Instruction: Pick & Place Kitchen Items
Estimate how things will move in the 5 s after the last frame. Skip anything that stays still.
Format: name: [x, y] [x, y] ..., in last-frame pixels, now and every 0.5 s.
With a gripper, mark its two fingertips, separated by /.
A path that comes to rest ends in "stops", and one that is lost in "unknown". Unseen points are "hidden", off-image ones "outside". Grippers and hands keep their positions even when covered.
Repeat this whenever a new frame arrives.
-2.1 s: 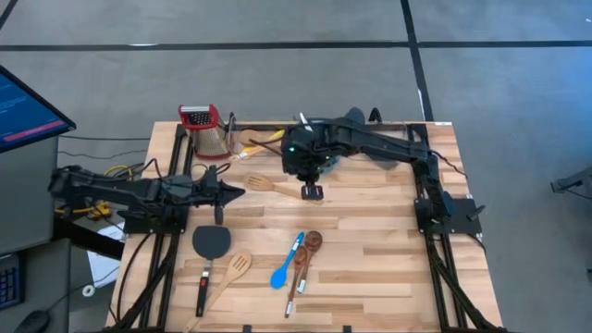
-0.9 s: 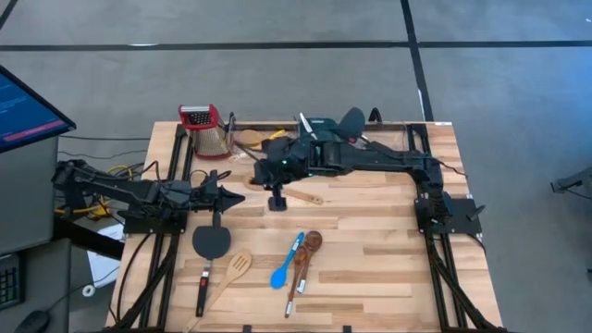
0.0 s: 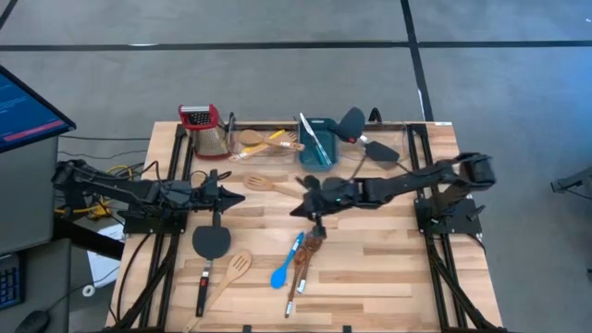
robot's left gripper: [245, 198]/[245, 198] [245, 195]/[245, 195] [245, 194]/[245, 194] [253, 196]/[253, 196] [259, 184]/[259, 184] [260, 186]/[260, 186] [261, 185]/[261, 185] [262, 184]/[262, 184] [261, 178]/[261, 178] stops
robot's right gripper: [291, 214]/[291, 214] [319, 203]/[319, 203] [334, 195]/[334, 195] stops

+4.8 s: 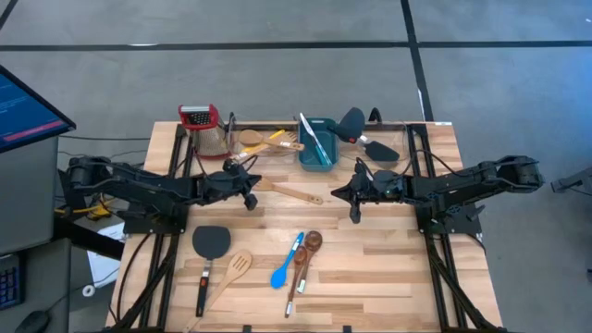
robot's left gripper: [262, 176]/[262, 176] [258, 170]/[258, 170] [257, 168]/[257, 168] [255, 175]/[255, 175] [247, 176]/[247, 177] [249, 179]/[249, 179] stops
robot's right gripper: [331, 192]/[331, 192] [330, 196]/[330, 196] [331, 202]/[331, 202] [331, 197]/[331, 197] [332, 197]/[332, 197] [317, 206]/[317, 206] [309, 212]/[309, 212] [311, 198]/[311, 195] [311, 198]/[312, 185] stops

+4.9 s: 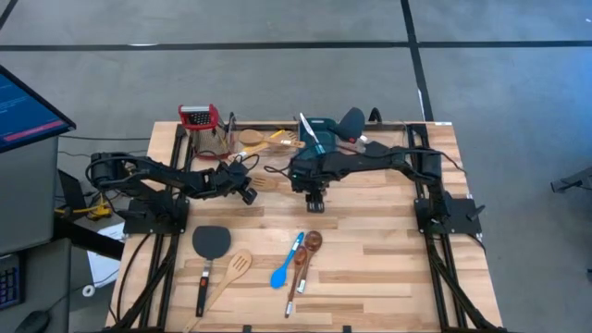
light wooden slotted spoon: [282, 188] [282, 188] [282, 189] [281, 190] [280, 191] [276, 191] [281, 160] [285, 147] [287, 139] [284, 132] [279, 133]
robot's left gripper: [250, 183]/[250, 183] [251, 183]/[251, 183] [252, 182]/[252, 182] [258, 176]/[258, 176] [254, 178]/[254, 178] [250, 172]/[250, 172] [245, 168]/[245, 168] stops
robot's right gripper: [309, 198]/[309, 187] [310, 191]/[310, 186] [310, 191]/[310, 186] [309, 193]/[309, 188] [309, 193]/[309, 188] [309, 191]/[308, 186] [317, 169]/[318, 164] [320, 156]/[321, 152] [319, 147]/[321, 142] [308, 141]/[309, 137] [306, 141]/[307, 137]

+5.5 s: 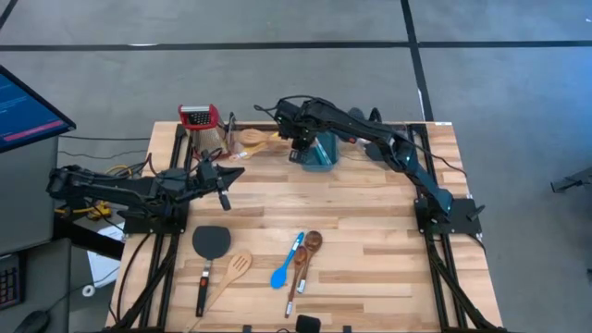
robot's left gripper: [245, 169]/[245, 169] [245, 169]/[245, 169] [245, 169]/[245, 169] [245, 169]/[245, 169] [245, 170]/[245, 170] [245, 170]/[245, 170] [248, 173]/[248, 173] [256, 185]/[256, 185] [261, 193]/[261, 193] [271, 205]/[271, 205] [287, 228]/[287, 228]
robot's right gripper: [300, 146]/[301, 142] [300, 145]/[302, 138] [303, 144]/[304, 140] [309, 140]/[309, 140] [313, 158]/[313, 158] [330, 172]/[330, 172] [345, 183]/[345, 183] [341, 197]/[341, 197] [333, 192]/[333, 192] stops

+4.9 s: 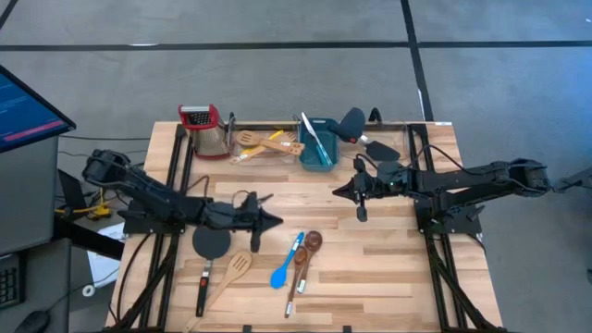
blue plastic spoon: [286, 264] [286, 264] [286, 264] [285, 263] [283, 258] [278, 249] [272, 240] stops
robot's left gripper: [283, 221]/[283, 221] [297, 251]/[297, 251] [297, 265]/[297, 265] [288, 269]/[288, 269] [290, 266]/[290, 266] [290, 245]/[290, 246] [292, 227]/[292, 227] [286, 237]/[286, 237] [272, 254]/[272, 254] [264, 271]/[264, 271] [262, 253]/[262, 253]

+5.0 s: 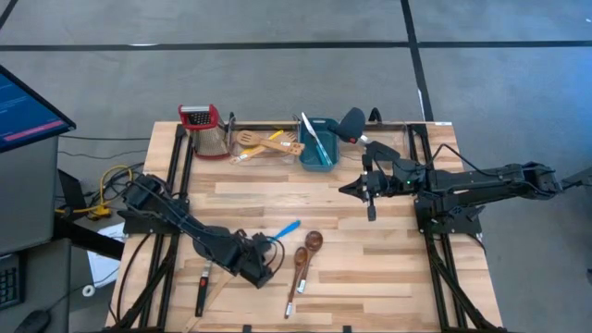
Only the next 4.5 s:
blue plastic spoon: [273, 239] [273, 237] [271, 237] [270, 238] [270, 238] [270, 238] [270, 238] [276, 232] [277, 226] [271, 222]
slim dark wooden spoon: [296, 277] [295, 280] [285, 302] [283, 306] stops
robot's left gripper: [262, 253]/[262, 253] [262, 235]/[262, 235] [261, 228]/[261, 228] [265, 215]/[265, 215] [267, 203]/[267, 203] [266, 228]/[266, 228] [270, 251]/[270, 251] [272, 245]/[272, 245] [271, 224]/[271, 224] [268, 229]/[268, 229]
robot's right gripper: [339, 190]/[339, 190] [339, 190]/[339, 190] [339, 190]/[339, 190] [339, 190]/[339, 190] [338, 190]/[338, 190] [336, 195]/[336, 195] [316, 211]/[316, 211] stops

